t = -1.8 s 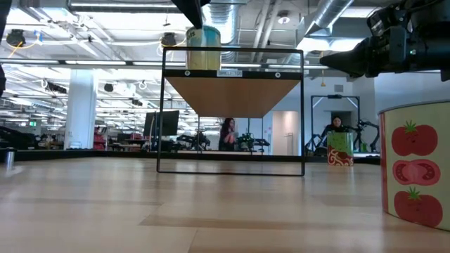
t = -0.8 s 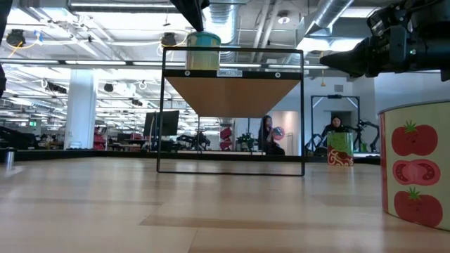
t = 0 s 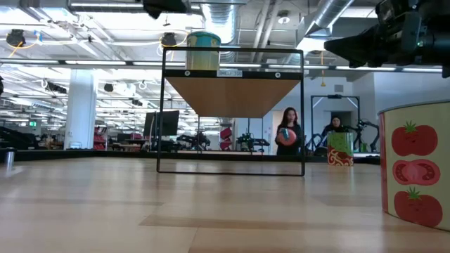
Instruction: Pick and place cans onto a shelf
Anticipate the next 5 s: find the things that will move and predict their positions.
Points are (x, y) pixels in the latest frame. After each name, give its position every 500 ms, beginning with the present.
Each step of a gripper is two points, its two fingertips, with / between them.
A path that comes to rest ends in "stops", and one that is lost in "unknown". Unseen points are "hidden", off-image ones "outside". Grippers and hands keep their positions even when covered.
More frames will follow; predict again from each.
green can with red swirls: (340, 149) (340, 149) (340, 149) (340, 149) (339, 149) (336, 120) (288, 74) hidden hidden hidden hidden
robot's left gripper: (186, 10)/(185, 10) (169, 42)/(169, 41) (160, 65)/(160, 65) (159, 72)/(159, 71) (158, 74)/(158, 74) (158, 75)/(158, 75) (158, 76)/(158, 76) stops
robot's right gripper: (327, 43)/(326, 43) (320, 67)/(320, 67) (332, 109)/(335, 109) (329, 129)/(334, 126) (335, 143)/(336, 141) (325, 107)/(325, 106) (271, 63)/(271, 63) (246, 79)/(246, 79) (246, 82)/(245, 82) (246, 69)/(245, 69) (257, 51)/(257, 51)

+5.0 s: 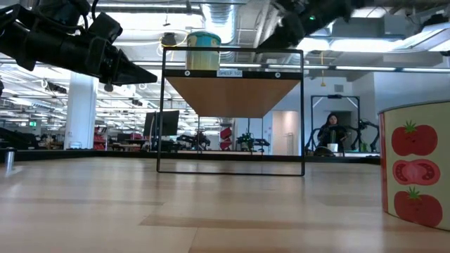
tomato can: (422, 164) (422, 164) (422, 164) (422, 164) (422, 164) (422, 164) (422, 164) (422, 164) (422, 164) (418, 153) (391, 132)
robot's right gripper: (257, 51)/(257, 51) (293, 46)/(293, 46) (318, 37)/(318, 37) (326, 44)/(325, 44) (345, 56)/(345, 57) (357, 57)/(356, 57) (389, 48)/(388, 49) outside outside outside (439, 72)/(438, 72)

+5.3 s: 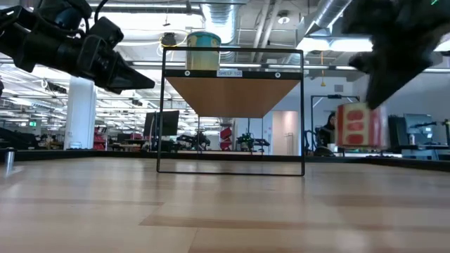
tomato can: (361, 126) (340, 147) (330, 155) (330, 155) (329, 155) (326, 135) (295, 87) hidden hidden hidden hidden
robot's left gripper: (154, 85)/(154, 85) (156, 83)/(156, 82) (157, 82)/(157, 82) (159, 71)/(159, 71) (158, 81)/(158, 81) (158, 83)/(158, 83) (158, 82)/(158, 82) (158, 82)/(158, 82) (157, 83)/(157, 83) stops
robot's right gripper: (375, 106)/(375, 106) (340, 139)/(339, 139) (330, 138)/(328, 138) (334, 121)/(331, 121) (334, 141)/(331, 140) (335, 135)/(335, 135) (299, 63)/(299, 63) (266, 72)/(266, 72) (260, 79)/(260, 79) (257, 75)/(255, 76) (256, 76)/(254, 76)

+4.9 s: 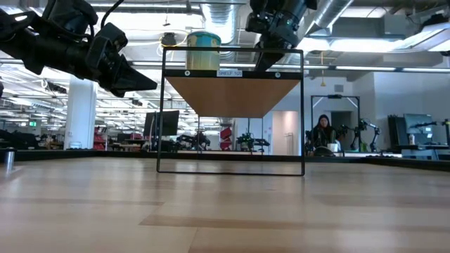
robot's left gripper: (157, 86)/(157, 86) (155, 89)/(155, 89) (155, 87)/(155, 87) (143, 80)/(143, 80) (113, 60)/(113, 60) (13, 60)/(13, 60) outside outside outside (95, 134)/(95, 134) (175, 137)/(175, 137)
robot's right gripper: (257, 76)/(255, 76) (265, 65)/(265, 65) (290, 65)/(290, 65) (311, 77)/(311, 77) (320, 88)/(319, 88) (320, 87)/(319, 87) (320, 88)/(320, 88) (322, 92)/(322, 93) (320, 85)/(320, 85) (320, 83)/(320, 84) (318, 73)/(318, 73)

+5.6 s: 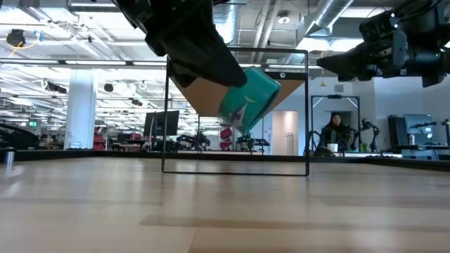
teal tuna can: (249, 100) (229, 141) (222, 143) (212, 164) (213, 179) (231, 186) (249, 193) (252, 195) (252, 195) (293, 187) hidden
robot's left gripper: (243, 84)/(243, 84) (226, 128)/(226, 128) (218, 133)/(218, 133) (212, 113)/(210, 107) (160, 83)/(160, 83) (118, 57)/(118, 57) (129, 70)/(129, 70) (128, 71)/(128, 71) (133, 76)/(133, 76) (140, 81)/(140, 81) (142, 80)/(142, 80)
robot's right gripper: (319, 60)/(319, 60) (320, 58)/(320, 58) (320, 59)/(320, 59) (320, 59)/(320, 59) (319, 59)/(319, 59) (334, 4)/(334, 4) outside outside/(329, 25) (357, 153)/(299, 141) (361, 173)/(357, 173) outside

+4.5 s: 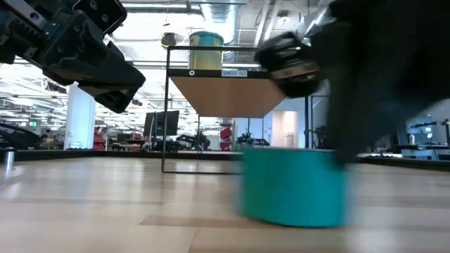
robot's left gripper: (140, 81)/(140, 81) (142, 80)/(142, 80) (145, 81)/(145, 81) (145, 81)/(145, 81) (145, 77)/(145, 77) (145, 77)/(145, 77) (143, 60)/(143, 60) (131, 74)/(131, 74) (135, 76)/(135, 76) stops
robot's right gripper: (361, 173)/(357, 173) outside (274, 31)/(274, 31) (260, 77)/(260, 77) (259, 76)/(259, 76) (255, 59)/(254, 61) (286, 9)/(286, 9) outside outside outside outside

